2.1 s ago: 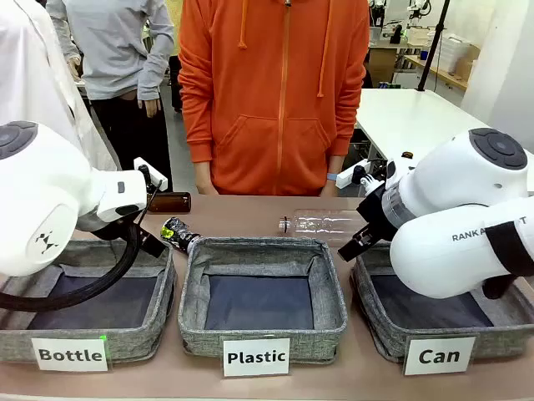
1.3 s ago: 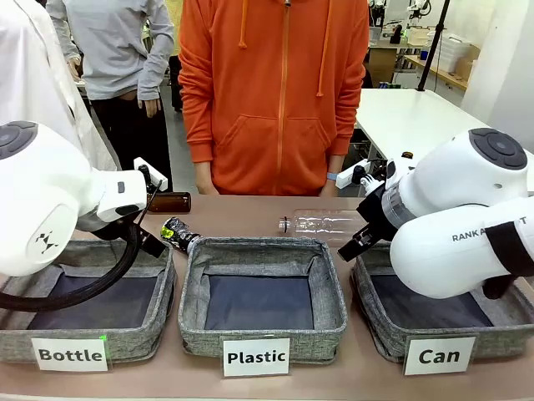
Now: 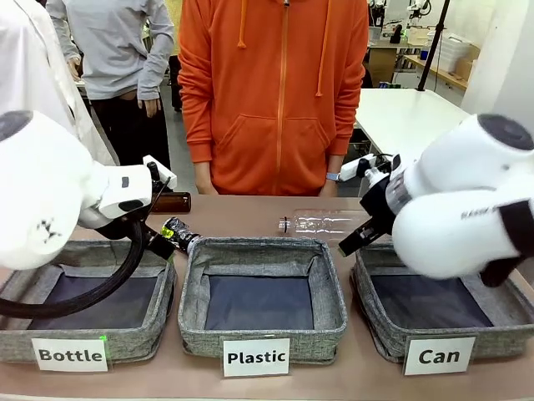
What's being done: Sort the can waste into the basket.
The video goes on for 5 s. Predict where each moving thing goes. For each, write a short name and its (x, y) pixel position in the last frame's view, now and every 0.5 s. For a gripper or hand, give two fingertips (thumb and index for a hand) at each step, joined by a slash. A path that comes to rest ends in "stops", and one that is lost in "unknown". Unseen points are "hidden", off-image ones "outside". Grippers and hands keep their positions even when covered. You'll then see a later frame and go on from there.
large clear plastic bottle: (326, 225) (326, 225) (326, 225) (326, 225) (326, 225) (326, 225) (315, 198) (300, 181) (288, 224) (275, 267) (267, 293)
hand on the left: (216, 198)/(209, 211) (216, 198)/(209, 211) (216, 198)/(209, 210) (214, 197)/(208, 210) (215, 198)/(209, 210) (216, 198)/(209, 210) (216, 198)/(209, 211) (218, 198)/(211, 210) (225, 197)/(219, 210) (233, 197)/(226, 209) (234, 196)/(227, 208)
hand on the right: (320, 200)/(325, 212) (320, 200)/(325, 212) (320, 200)/(325, 212) (320, 200)/(325, 212) (316, 201)/(323, 218) (312, 202)/(322, 224) (307, 175)/(306, 209) (305, 150)/(289, 192) (313, 158)/(289, 190) (321, 165)/(289, 187) (324, 176)/(296, 191)
robot's left gripper: (170, 257)/(142, 237) (116, 239)/(105, 233) outside outside outside outside (31, 184)/(15, 196) (161, 214)/(129, 204) (136, 182)/(110, 186) (5, 159)/outside (26, 161)/(20, 178)
robot's right gripper: (371, 234)/(341, 251) (426, 219)/(402, 209) outside outside stops

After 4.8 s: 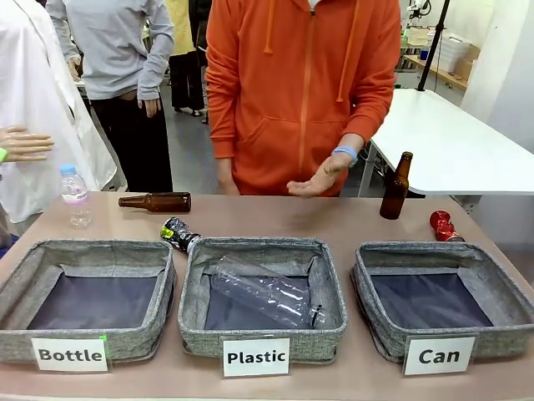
brown glass bottle: (157, 202) (157, 202) (157, 202) (157, 202) (157, 202) (157, 202) (157, 202) (168, 198) (191, 185) (219, 163) (197, 179)
hand on the left: (238, 196)/(231, 209) (227, 196)/(220, 208) (214, 195)/(207, 208) (206, 196)/(200, 209) (206, 196)/(200, 209) (219, 190)/(212, 203) (199, 170)/(180, 193) (191, 187)/(174, 200) (201, 187)/(187, 198) (214, 150)/(237, 169) (179, 169)/(219, 179)
hand on the right: (326, 170)/(289, 185) (320, 185)/(307, 199) (308, 197)/(314, 210) (307, 198)/(312, 211) (309, 198)/(315, 211) (312, 198)/(318, 211) (319, 199)/(325, 211) stops
robot's left gripper: (0, 160)/outside (105, 174)/(87, 180) (168, 204)/(138, 199) (174, 205)/(143, 200) (164, 223)/(143, 207) (167, 205)/(176, 179) (142, 211)/(172, 192) (142, 207)/(171, 187) outside/(35, 167) outside (56, 185)/(81, 162)

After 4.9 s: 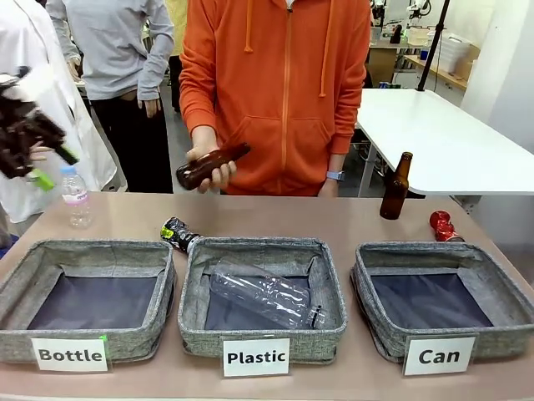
brown glass bottle: (211, 166) (141, 228) (94, 287) (117, 312) (113, 307) (108, 303) (102, 301) (102, 301) (105, 302) stops
hand on the left: (189, 157)/(232, 168) (139, 217)/(166, 226) (126, 258)/(79, 279) (138, 229)/(98, 251) (184, 207)/(165, 223) (206, 195)/(199, 207) (204, 196)/(197, 209) (206, 196)/(199, 210) (207, 196)/(200, 210) (212, 197)/(206, 210) (220, 196)/(214, 209)
hand on the right: (319, 198)/(325, 211) (318, 196)/(324, 209) (320, 193)/(325, 202) (316, 195)/(322, 206) (308, 196)/(314, 208) (303, 196)/(309, 208) (304, 195)/(310, 208) (305, 196)/(311, 209) (308, 196)/(314, 208) (337, 185)/(348, 195) (378, 181)/(413, 183)
robot's left gripper: (40, 190)/(67, 165) outside/(21, 162) outside outside outside/(16, 165) (120, 188)/(135, 166) (164, 202)/(177, 182) (165, 213)/(183, 192) (169, 231)/(188, 212) (168, 241)/(188, 224) (173, 242)/(189, 230)

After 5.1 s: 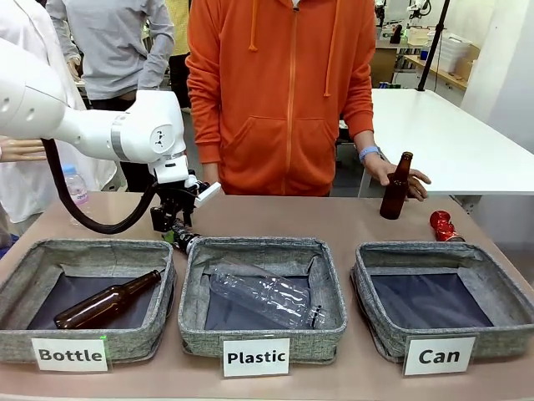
brown glass bottle: (396, 188) (379, 185) (329, 162) (292, 147) (261, 151) (157, 215) (62, 279) (77, 285) stops
crushed black can: (182, 236) (187, 234) (189, 226) (163, 196) (73, 174) hidden hidden hidden hidden (144, 147) (292, 189)
hand on the left: (222, 195)/(215, 209) (224, 195)/(217, 208) (233, 194)/(225, 206) (256, 157)/(265, 177) (265, 141)/(259, 164) (180, 201)/(151, 212) (96, 263)/(53, 264) (120, 252)/(91, 258) (183, 188)/(176, 198) (203, 194)/(196, 206) (198, 197)/(191, 210)
hand on the right: (385, 184)/(430, 182) (376, 184)/(400, 191) (325, 158)/(344, 176) (285, 139)/(299, 164) (292, 151)/(283, 166) (310, 174)/(307, 180) (325, 193)/(331, 195) (320, 193)/(327, 198) (311, 195)/(317, 206) (302, 196)/(308, 209) (300, 196)/(306, 208)
robot's left gripper: (174, 241)/(187, 230) (176, 241)/(186, 234) (181, 238)/(181, 238) (163, 217)/(163, 217) (57, 194)/(57, 194) (18, 215)/(18, 215) outside outside outside (136, 180)/(136, 180) (298, 230)/(298, 230)

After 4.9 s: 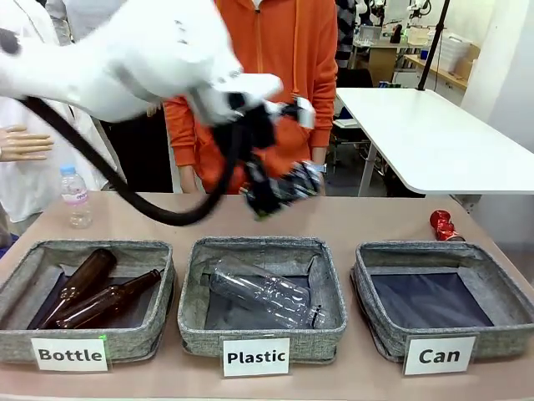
crushed black can: (288, 188) (307, 194) (361, 216) (415, 239) (456, 261) (448, 284) (440, 307) (436, 321) stops
small water bottle with blue cap: (75, 197) (75, 197) (75, 197) (75, 197) (82, 196) (116, 192) (150, 188) (198, 180) (243, 190) (239, 243) (252, 291)
hand on the left: (199, 197)/(192, 210) (194, 198)/(187, 210) (174, 194)/(163, 202) (154, 191)/(139, 195) (141, 187)/(123, 189) (156, 184)/(137, 192) (171, 180)/(150, 195) (203, 171)/(185, 191) (240, 180)/(229, 204) (244, 232)/(234, 263) (245, 208)/(239, 245)
hand on the right: (300, 195)/(306, 208) (300, 196)/(306, 209) outside outside outside outside outside (324, 198)/(329, 211) stops
robot's left gripper: (274, 217)/(274, 217) (299, 225)/(299, 225) (368, 244)/(368, 244) (449, 290)/(449, 290) (445, 286)/(443, 282) (453, 289)/(447, 277) (456, 284)/(442, 257) (438, 253)/(418, 230) (301, 119)/(284, 131) (104, 95)/(108, 144) outside/(15, 201)
robot's right gripper: outside outside outside outside outside outside outside outside outside (489, 201)/(502, 140) (430, 200)/(432, 142)

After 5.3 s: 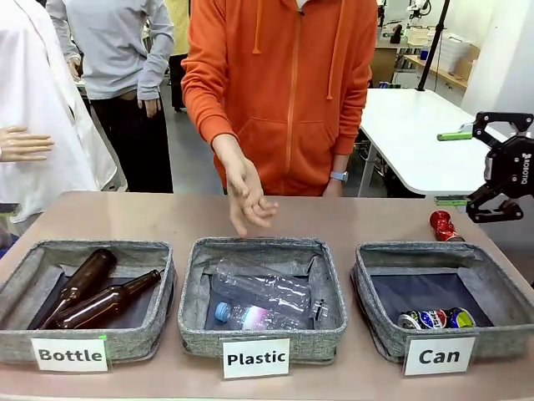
hand on the left: (245, 194)/(243, 235) (236, 190)/(228, 201) (220, 192)/(213, 201) (204, 197)/(197, 210) (206, 198)/(199, 211) (215, 197)/(208, 210) (229, 197)/(223, 209) (232, 196)/(226, 209) (223, 196)/(217, 209) (213, 197)/(206, 210) (202, 197)/(195, 211)
hand on the right: (323, 198)/(329, 211) (315, 198)/(320, 211) (312, 198)/(318, 211) (311, 199)/(316, 211) (314, 199)/(320, 212) (319, 199)/(324, 211) (330, 201)/(335, 214) (332, 203)/(337, 216) (327, 203)/(332, 215) (320, 203)/(324, 215) (312, 202)/(317, 215)
robot's right gripper: (434, 198)/(437, 139) (435, 197)/(438, 138) (435, 197)/(438, 139) (431, 193)/(412, 147) (474, 180)/(433, 168) (484, 180)/(439, 173) (497, 182)/(451, 176) (488, 201)/(448, 198) (467, 230)/(431, 227) (456, 237)/(421, 232) (439, 236)/(433, 235)

